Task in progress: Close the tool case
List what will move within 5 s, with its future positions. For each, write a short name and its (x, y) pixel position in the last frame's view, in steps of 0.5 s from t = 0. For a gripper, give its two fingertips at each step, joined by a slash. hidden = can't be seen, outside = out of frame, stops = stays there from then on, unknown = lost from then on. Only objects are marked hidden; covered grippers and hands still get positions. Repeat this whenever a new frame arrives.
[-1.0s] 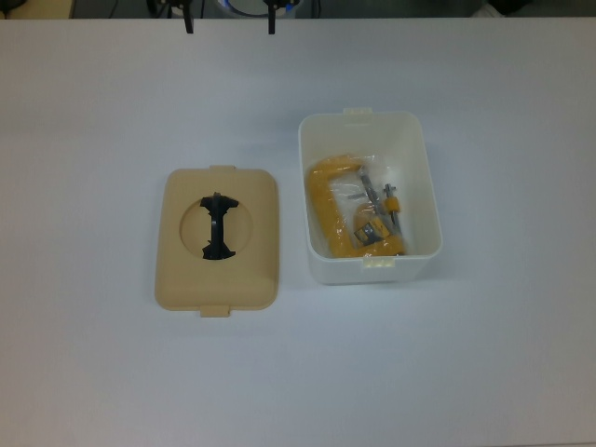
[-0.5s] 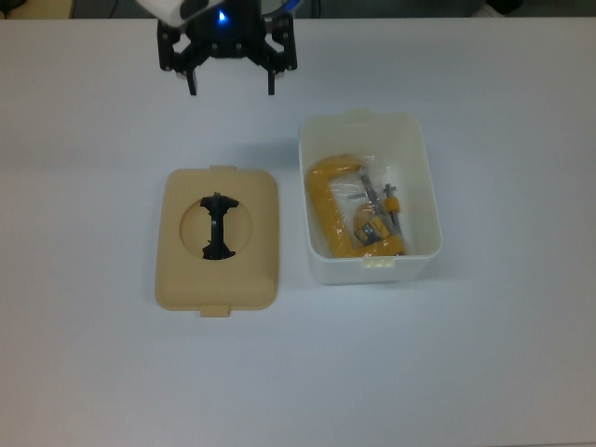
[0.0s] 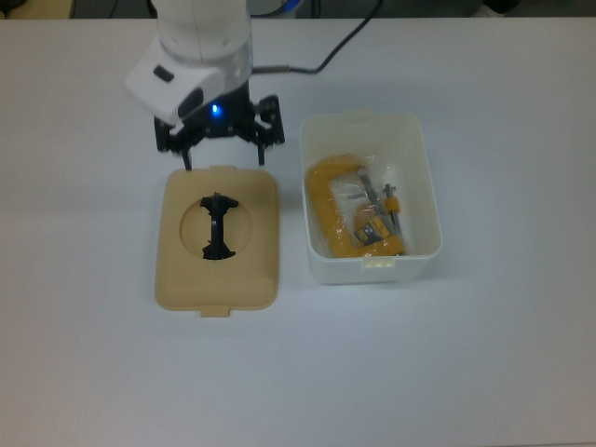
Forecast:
tan lid with black handle: (218, 238) (218, 238) (218, 238) (218, 239) (217, 240) (189, 241) (166, 204) (227, 173) (317, 168) (341, 169) (359, 176)
gripper: (193, 163)/(260, 159) (189, 201)/(251, 198) (183, 203)/(240, 203) (196, 213)/(234, 212) (218, 223)/(225, 223) (204, 229)/(211, 229) (146, 169)/(154, 170) (226, 144)/(234, 145) (321, 142)/(329, 142) (344, 145)/(352, 146) (367, 154)/(375, 154)

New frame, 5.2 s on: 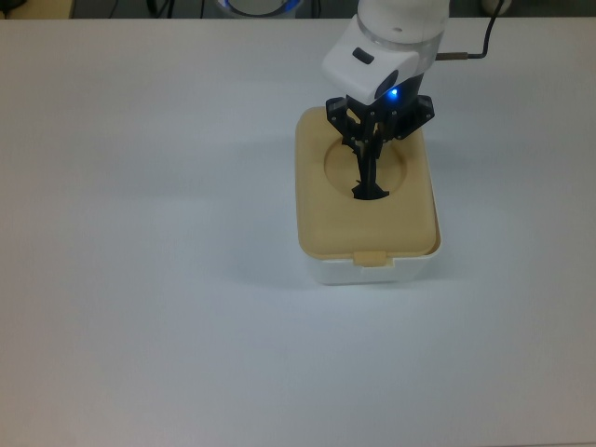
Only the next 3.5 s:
gripper: (368, 156)/(376, 156) (357, 161)/(396, 159) (313, 139)/(381, 141) (227, 63)/(301, 66) (192, 37)/(266, 44) (173, 35)/(245, 43) (174, 38)/(246, 46) (175, 40)/(247, 48)

